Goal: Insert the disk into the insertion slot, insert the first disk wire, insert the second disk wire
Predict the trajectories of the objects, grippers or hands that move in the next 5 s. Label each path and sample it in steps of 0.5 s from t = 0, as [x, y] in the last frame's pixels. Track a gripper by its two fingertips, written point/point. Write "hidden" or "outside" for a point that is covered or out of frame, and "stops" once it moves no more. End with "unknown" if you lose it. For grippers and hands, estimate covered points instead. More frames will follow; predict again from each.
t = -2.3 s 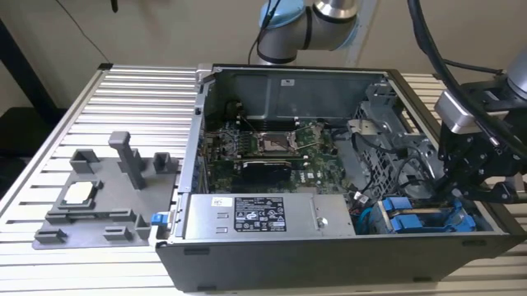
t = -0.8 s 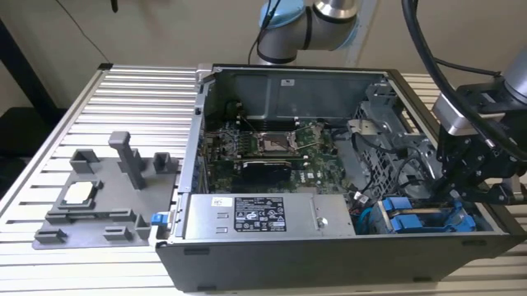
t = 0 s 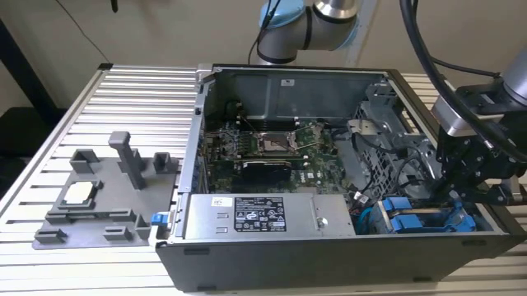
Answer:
gripper: [437, 193]/[440, 199] [437, 194]/[440, 199] [436, 194]/[439, 200] [436, 195]/[439, 200] [435, 195]/[438, 201] [434, 193]/[440, 203] [435, 193]/[440, 202] [436, 191]/[442, 201] [438, 189]/[444, 199] [441, 186]/[447, 196] [444, 182]/[451, 192]

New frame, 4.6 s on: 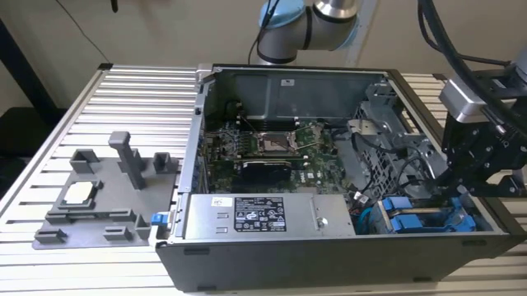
gripper: [441, 185]/[447, 195] [445, 182]/[451, 192] [451, 175]/[458, 186] [459, 168]/[466, 178] [466, 160]/[474, 171] [469, 157]/[477, 168] [469, 157]/[477, 168] [469, 157]/[477, 167] [466, 153]/[474, 163] [462, 148]/[470, 158] [458, 143]/[465, 152]

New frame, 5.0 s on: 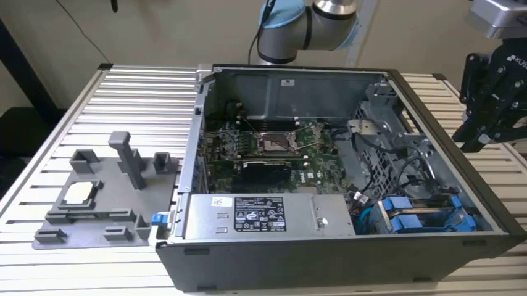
gripper: [458, 143]/[465, 152] [455, 140]/[462, 150] [447, 140]/[454, 150] [439, 141]/[446, 150] [431, 142]/[437, 151] [421, 142]/[427, 151] [412, 142]/[418, 151] [405, 143]/[410, 152] [400, 143]/[405, 152] [396, 146]/[401, 155] [395, 148]/[401, 157]

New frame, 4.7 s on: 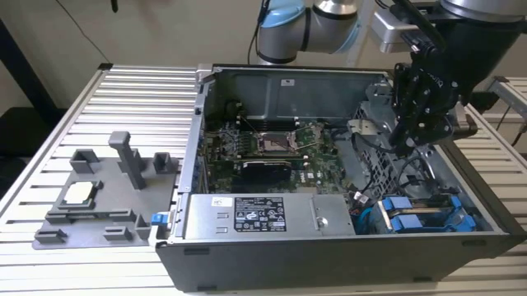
gripper: [395, 147]/[401, 156] [396, 149]/[401, 158] [396, 151]/[401, 160] [394, 152]/[400, 161] [394, 155]/[400, 163] [395, 155]/[401, 163] [395, 156]/[402, 164] stops

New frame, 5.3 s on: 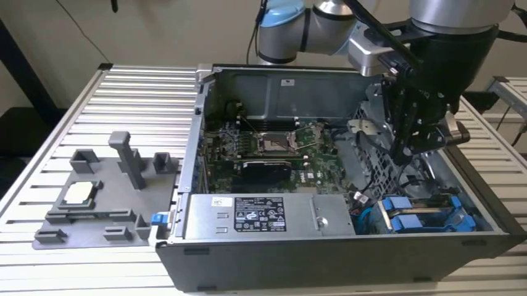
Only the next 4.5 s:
thick black disk power wire: [375, 155] [378, 157] [382, 159] [387, 162] [391, 164] [395, 167] [398, 169] stops
gripper: [397, 161]/[400, 164] [402, 165]/[405, 168] [409, 171]/[412, 175] [416, 177]/[419, 181] [424, 184]/[427, 188] [432, 191]/[435, 195] [440, 197]/[443, 201] [443, 200]/[446, 204] stops

